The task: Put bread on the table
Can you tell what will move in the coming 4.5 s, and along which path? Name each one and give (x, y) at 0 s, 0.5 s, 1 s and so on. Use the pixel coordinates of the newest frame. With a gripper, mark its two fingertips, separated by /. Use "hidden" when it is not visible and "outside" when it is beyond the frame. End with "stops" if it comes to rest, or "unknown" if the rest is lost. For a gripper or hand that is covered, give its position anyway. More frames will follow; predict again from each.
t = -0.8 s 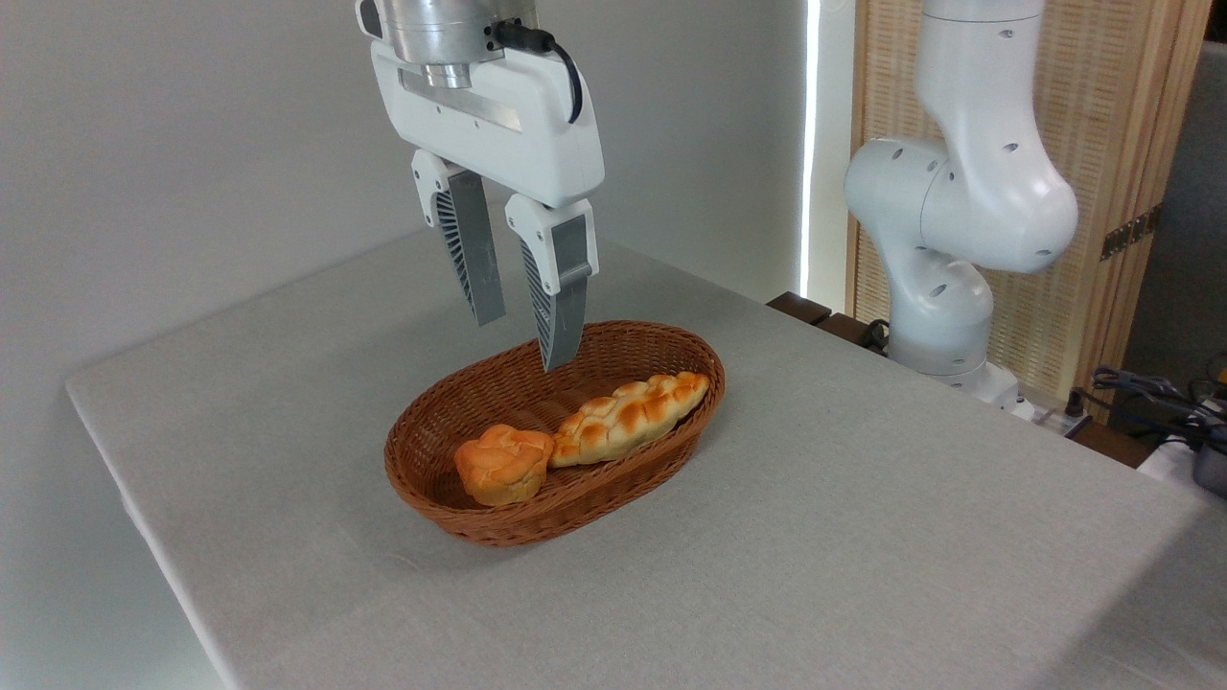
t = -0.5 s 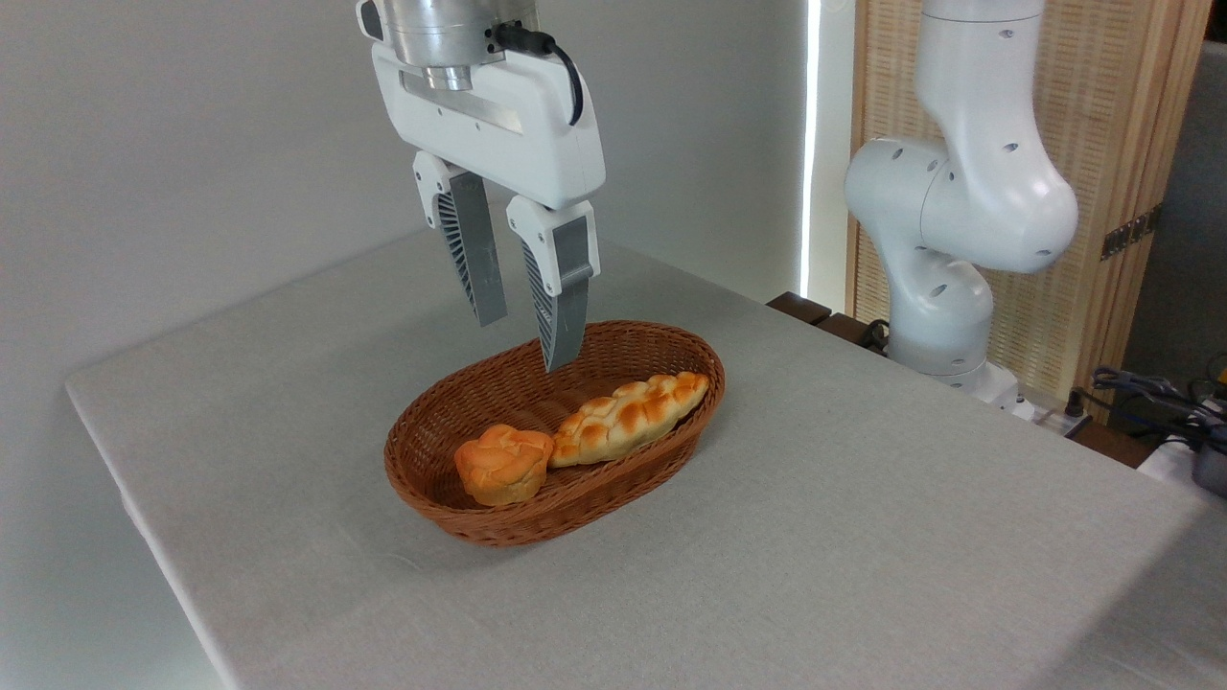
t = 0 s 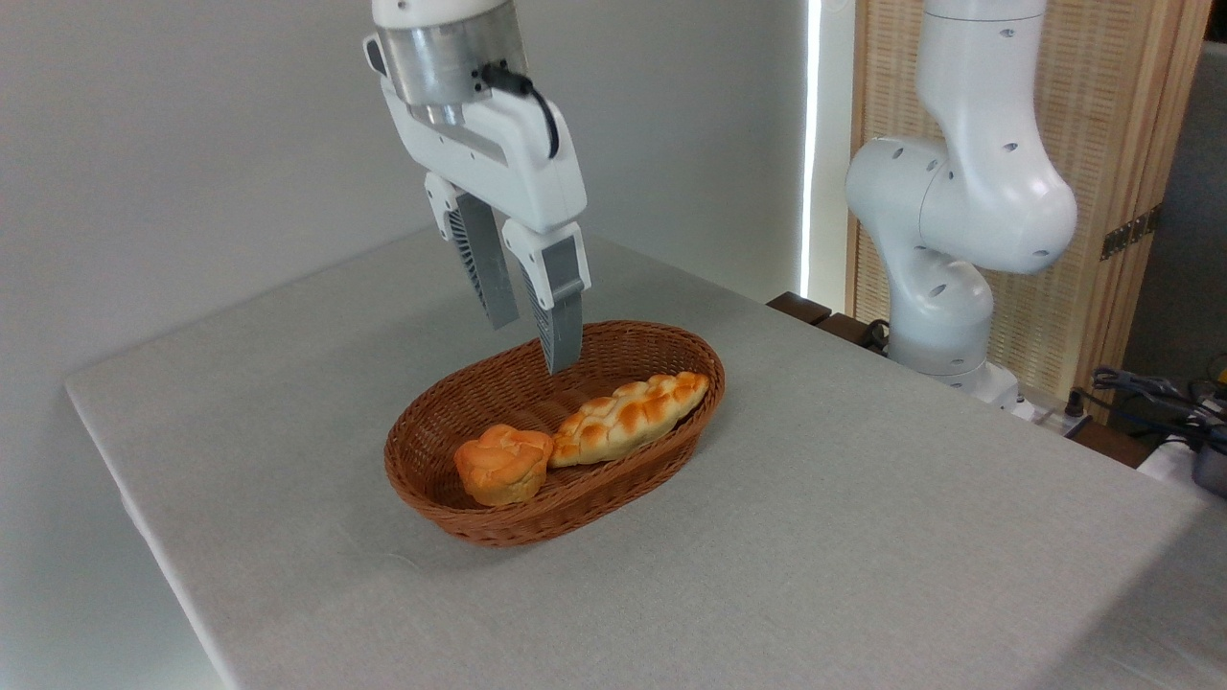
round orange muffin-shaped bread: (502, 464) (502, 464) (502, 464) (502, 464) (501, 456) (504, 424) (612, 508) (612, 573) (613, 604) (613, 604)
white robot gripper with gray fingers: (502, 326)/(558, 372) (491, 378)/(536, 425) (492, 421)/(530, 468) (498, 440)/(532, 484) (500, 435)/(528, 470) (504, 401)/(525, 427) (613, 475)/(642, 508) (610, 544)/(637, 577) (600, 537)/(648, 594) (514, 404)/(579, 457)

